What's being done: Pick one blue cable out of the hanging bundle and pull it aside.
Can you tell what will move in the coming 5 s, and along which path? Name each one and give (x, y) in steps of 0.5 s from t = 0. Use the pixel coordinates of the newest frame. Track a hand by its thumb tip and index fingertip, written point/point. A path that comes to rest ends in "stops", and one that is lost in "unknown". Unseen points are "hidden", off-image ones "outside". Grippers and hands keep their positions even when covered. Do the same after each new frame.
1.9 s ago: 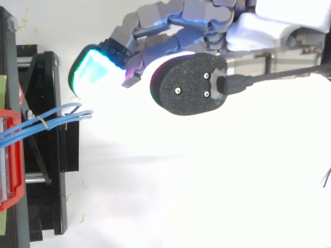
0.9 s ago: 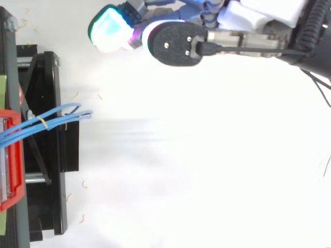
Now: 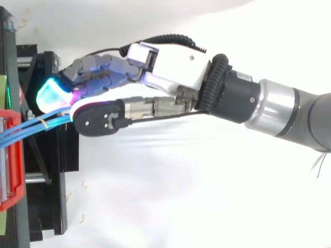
blue cable bundle: (46, 123) (46, 125) (46, 126) (48, 128) (52, 135) (56, 143) (57, 150) (58, 153) (60, 153) (61, 152) (61, 144)
five-fingered robot hand: (74, 119)/(48, 106) (68, 128)/(44, 119) (61, 132)/(44, 128) (56, 138)/(45, 133) (54, 155)/(45, 145) (53, 171)/(45, 156) (63, 190)/(52, 167) (75, 199)/(65, 170) (67, 183)/(66, 168) (56, 165)/(65, 165) (72, 193)/(63, 163)

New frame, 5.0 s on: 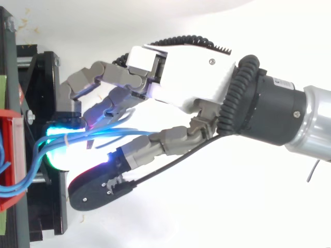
blue cable bundle: (61, 144) (60, 144) (60, 144) (61, 143) (62, 143) (63, 141) (64, 140) (63, 141) (63, 141) (64, 148) (67, 152)
five-fingered robot hand: (72, 193)/(63, 163) (59, 157)/(68, 160) (59, 162)/(70, 161) (60, 159)/(71, 160) (63, 170)/(72, 160) (63, 161)/(73, 156) (68, 169)/(75, 155) (64, 162)/(75, 155) (55, 143)/(75, 154) (60, 157)/(75, 156) (68, 176)/(75, 158)

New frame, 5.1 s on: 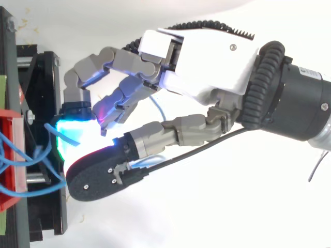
blue cable bundle: (67, 153) (67, 149) (67, 146) (67, 145) (67, 145) (68, 143) (70, 141) (70, 140) (73, 138) (77, 137) (78, 137)
five-fingered robot hand: (69, 180)/(76, 158) (70, 181)/(74, 159) (70, 182)/(73, 159) (62, 169)/(73, 158) (62, 172)/(73, 158) (64, 166)/(77, 157) (65, 160)/(81, 157) (66, 154)/(84, 155) (79, 146)/(93, 149) (96, 141)/(105, 146) (99, 142)/(108, 146)

